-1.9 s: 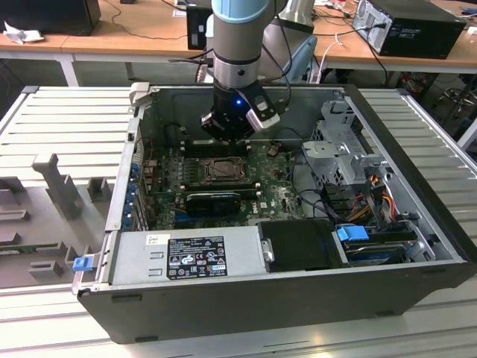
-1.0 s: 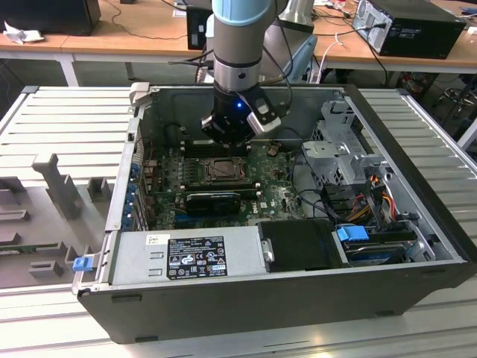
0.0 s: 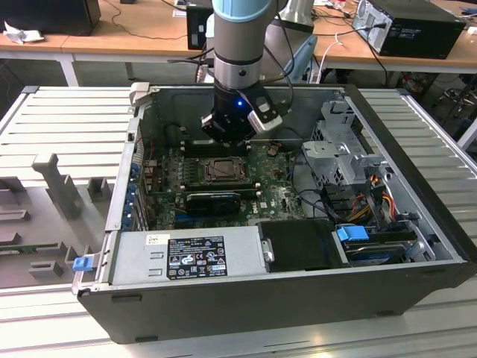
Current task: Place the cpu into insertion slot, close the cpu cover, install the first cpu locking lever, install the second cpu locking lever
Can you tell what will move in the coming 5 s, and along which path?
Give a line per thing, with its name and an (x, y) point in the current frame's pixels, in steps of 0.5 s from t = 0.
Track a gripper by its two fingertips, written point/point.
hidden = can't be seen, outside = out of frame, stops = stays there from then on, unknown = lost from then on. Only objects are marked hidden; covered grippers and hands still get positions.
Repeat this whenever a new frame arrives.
gripper: (232, 155)/(232, 155) (232, 154)/(232, 154) (233, 153)/(232, 153) (233, 156)/(233, 156) (233, 158)/(233, 158) (234, 161)/(233, 161) (234, 159)/(234, 159) (234, 159)/(234, 159) (235, 162)/(234, 162) (235, 165)/(235, 165) (234, 167)/(234, 167)

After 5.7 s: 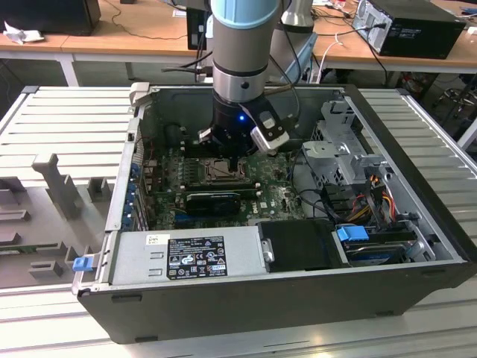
second metal cpu locking lever: (239, 170) (237, 170) (235, 171) (232, 172) (230, 173) (228, 175) (226, 177) (225, 178) stops
gripper: (232, 171)/(232, 171) (229, 174)/(228, 174) (226, 174)/(226, 174) (223, 178)/(222, 178) (221, 182)/(220, 182) (215, 184)/(215, 184) (212, 185)/(211, 185) (208, 184)/(208, 184) stops

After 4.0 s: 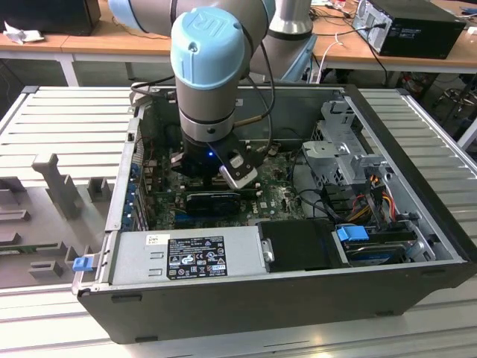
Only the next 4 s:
gripper: (208, 184)/(207, 184) (207, 184)/(207, 184) (207, 184)/(206, 184) (206, 183)/(206, 183) (205, 183)/(204, 183) (203, 181)/(203, 181) (203, 176)/(203, 176) (203, 172)/(203, 172) (203, 171)/(203, 171)

